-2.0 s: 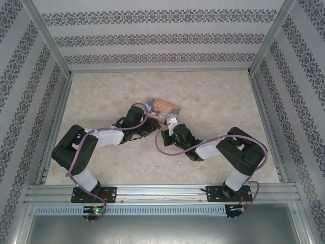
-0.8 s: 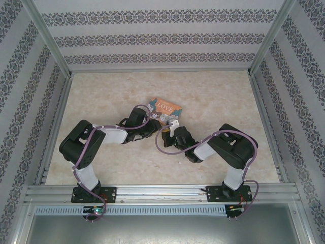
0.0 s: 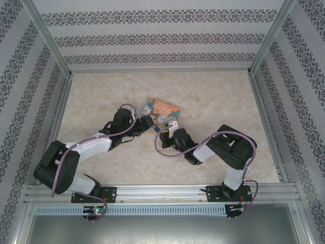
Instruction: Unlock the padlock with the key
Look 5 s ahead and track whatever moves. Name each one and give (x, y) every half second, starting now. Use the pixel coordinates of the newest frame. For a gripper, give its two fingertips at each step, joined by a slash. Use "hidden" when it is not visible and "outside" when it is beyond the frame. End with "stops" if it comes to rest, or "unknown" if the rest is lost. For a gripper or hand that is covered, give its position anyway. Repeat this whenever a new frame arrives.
robot's left gripper: (148, 127)/(154, 122) (138, 130)/(144, 126) (142, 135)/(146, 130) (149, 135)/(152, 131) (154, 134)/(155, 131) (155, 131)/(155, 130) (155, 130)/(155, 130) (155, 130)/(155, 130) (156, 131)/(156, 131) (157, 132)/(157, 132) (159, 131)/(159, 131)
robot's right gripper: (160, 132)/(160, 132) (159, 135)/(159, 135) (157, 137)/(158, 137) (157, 137)/(157, 137) (156, 137)/(156, 137) (155, 136)/(157, 136) (159, 133)/(163, 134) (169, 129)/(177, 125) (174, 132)/(189, 119) (174, 139)/(181, 126) (168, 143)/(171, 133)

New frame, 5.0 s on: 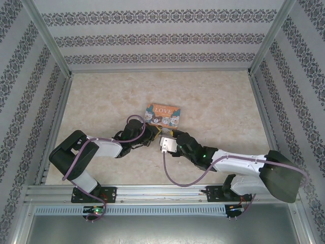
robot's right gripper: (168, 143)/(171, 133) (164, 141)/(166, 134) (161, 139)/(163, 134) (161, 138)/(162, 135) (161, 136)/(161, 136) (161, 135)/(161, 135) (161, 135)/(161, 135) (160, 133)/(160, 133) stops

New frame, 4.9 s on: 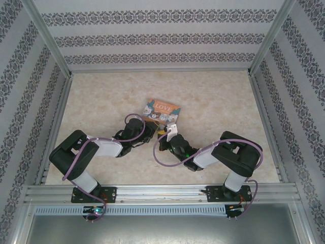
orange LOVE tin box: (161, 113) (164, 113) (168, 114) (169, 115) (169, 115) (169, 115) (169, 115) (170, 115) (169, 114) (167, 113) (167, 112)
small teal padlock: (161, 127) (166, 128) (171, 129) (173, 130) (172, 132) (171, 133) (171, 133) (171, 133) (170, 132) (170, 131) (170, 130)
small silver key: (161, 130) (167, 131) (174, 132) (175, 134) (172, 135) (169, 137) (169, 137) (169, 137) (169, 136) (169, 134) (169, 133)
robot's left gripper: (157, 128)/(158, 127) (154, 132)/(157, 127) (138, 126)/(144, 122) (128, 125)/(135, 121) (128, 125)/(134, 122) (126, 122)/(135, 118) (140, 117)/(148, 113) (150, 117)/(157, 114) (151, 121)/(157, 118) (151, 122)/(157, 119) (148, 110)/(154, 107)
robot's right gripper: (160, 132)/(160, 132) (166, 132)/(166, 132) (175, 133)/(175, 133) (176, 134)/(176, 134) (175, 134)/(176, 135) (178, 128)/(185, 135) (179, 129)/(189, 134) (174, 125)/(184, 130) (172, 119)/(181, 122) (170, 116)/(180, 118) (176, 119)/(185, 121)

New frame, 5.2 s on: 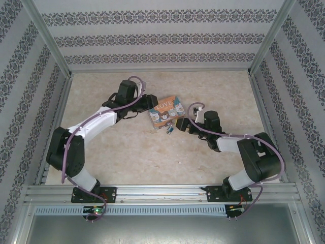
small teal padlock: (170, 130) (170, 130) (170, 130) (170, 130) (170, 130) (170, 130) (171, 130) (173, 128) (177, 124) (180, 121) (182, 126)
small silver key: (169, 133) (169, 133) (169, 133) (169, 133) (169, 133) (169, 134) (169, 134) (171, 132) (174, 129) (177, 125) (179, 130)
robot's left gripper: (154, 104)/(158, 102) (164, 109)/(167, 108) (163, 113)/(166, 112) (163, 114)/(166, 113) (164, 113)/(167, 112) (164, 113)/(166, 112) (164, 114)/(167, 113) (165, 115)/(168, 114) (165, 115)/(168, 114) (166, 116)/(169, 115) (155, 110)/(159, 109)
robot's right gripper: (175, 122)/(183, 124) (170, 124)/(177, 125) (168, 124)/(174, 125) (167, 123)/(171, 125) (168, 124)/(171, 125) (170, 125)/(170, 125) (172, 126)/(172, 126) (173, 124)/(173, 124) (176, 120)/(176, 120) (181, 117)/(181, 117) (189, 117)/(189, 117)

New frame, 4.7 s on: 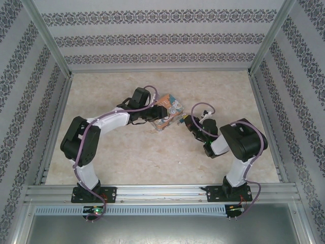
small teal padlock: (182, 120) (181, 129) (181, 139) (179, 149) (177, 161) (176, 167) stops
small silver key: (179, 124) (179, 134) (180, 145) (179, 156) (177, 167) (177, 172) stops
robot's left gripper: (164, 116)/(168, 115) (142, 112)/(149, 111) (114, 118)/(128, 119) (104, 120)/(122, 126) (100, 121)/(119, 126) (98, 121)/(118, 126) (98, 121)/(118, 126) (97, 121)/(117, 126) (90, 122)/(111, 123) (79, 121)/(99, 118) (83, 122)/(101, 118)
robot's right gripper: (185, 116)/(185, 116) (191, 118)/(191, 118) (187, 132)/(187, 132) (178, 152)/(178, 152) (178, 163)/(178, 163) (175, 163)/(175, 163) (173, 163)/(176, 163) (177, 154)/(182, 155) (199, 127)/(209, 128) (215, 119)/(233, 122) (212, 113)/(230, 114)

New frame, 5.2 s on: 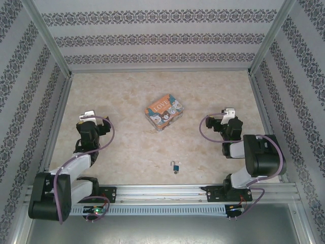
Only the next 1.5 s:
robot's left gripper: (85, 121)/(103, 118) (91, 117)/(109, 115) (94, 112)/(111, 111) (95, 112)/(113, 112)

